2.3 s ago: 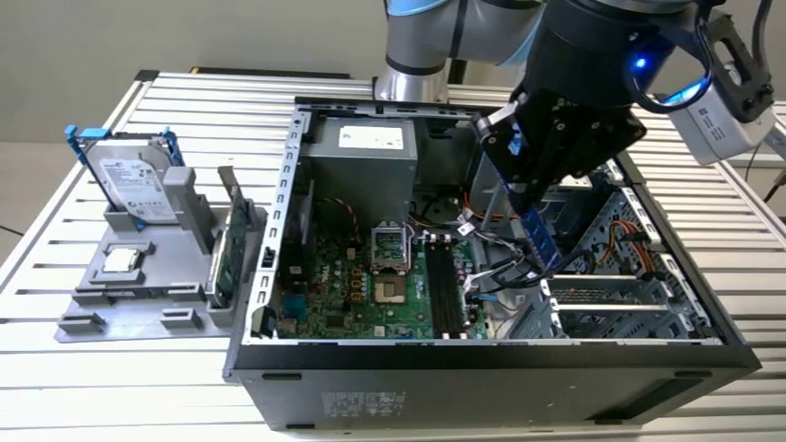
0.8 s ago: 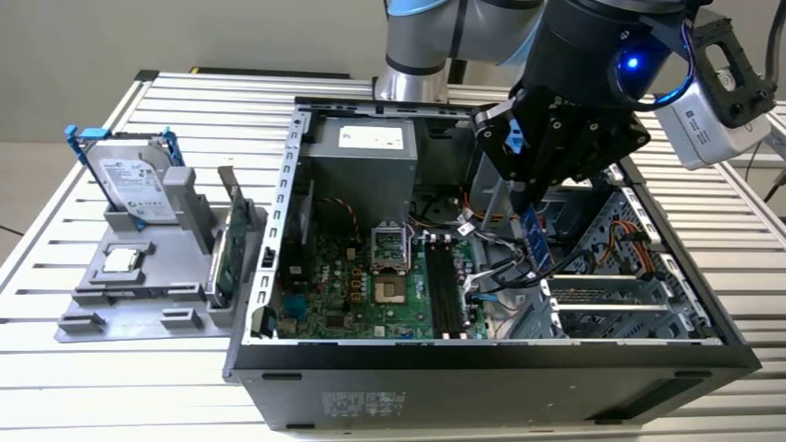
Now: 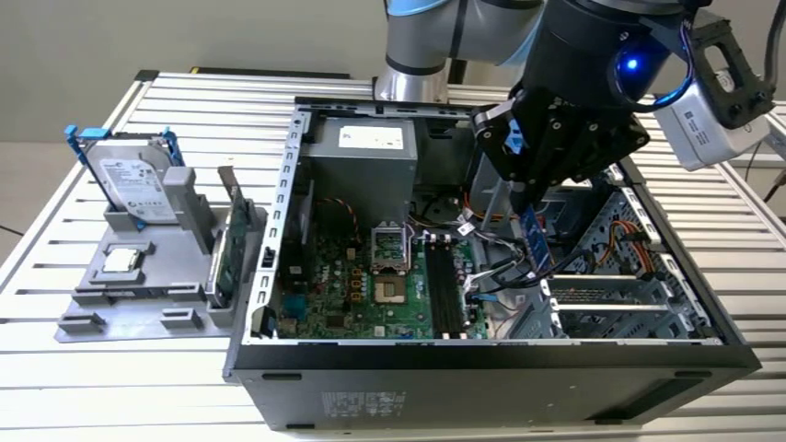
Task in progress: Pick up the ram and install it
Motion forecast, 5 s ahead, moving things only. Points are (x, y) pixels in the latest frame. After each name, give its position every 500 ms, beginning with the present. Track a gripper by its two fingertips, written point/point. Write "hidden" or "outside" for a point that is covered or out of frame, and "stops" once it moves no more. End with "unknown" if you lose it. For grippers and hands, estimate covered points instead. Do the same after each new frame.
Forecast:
blue RAM stick: (526, 215) (524, 218) (522, 220) (520, 223) (519, 225) (518, 228) (517, 230) (517, 232) (516, 234) stops
gripper: (524, 205)/(524, 205) (522, 208)/(522, 208) (521, 212)/(521, 212) (519, 214)/(519, 214) (518, 216)/(518, 216) (517, 218)/(517, 218) (517, 220)/(517, 220) (516, 222)/(516, 222) stops

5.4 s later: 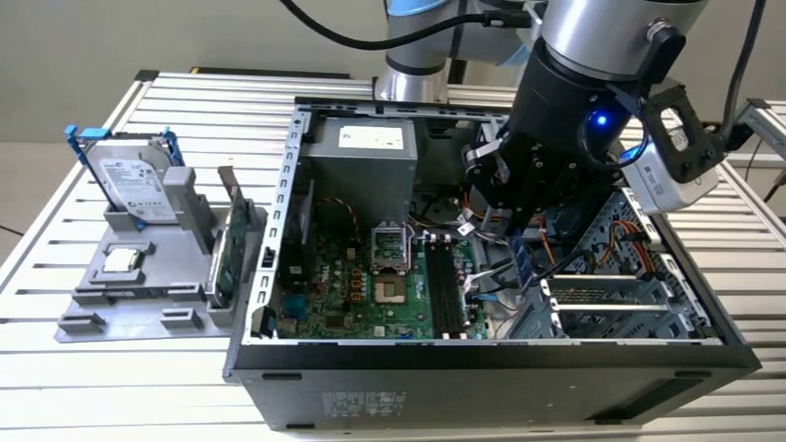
blue RAM stick: (513, 241) (512, 243) (510, 245) (509, 247) (508, 249) (507, 251) (506, 253) (505, 256) stops
gripper: (512, 228)/(512, 228) (511, 231)/(511, 231) (509, 234)/(509, 234) (509, 234)/(509, 234) (508, 235)/(508, 235) (507, 237)/(507, 237) (506, 240)/(506, 240) (505, 243)/(505, 243) stops

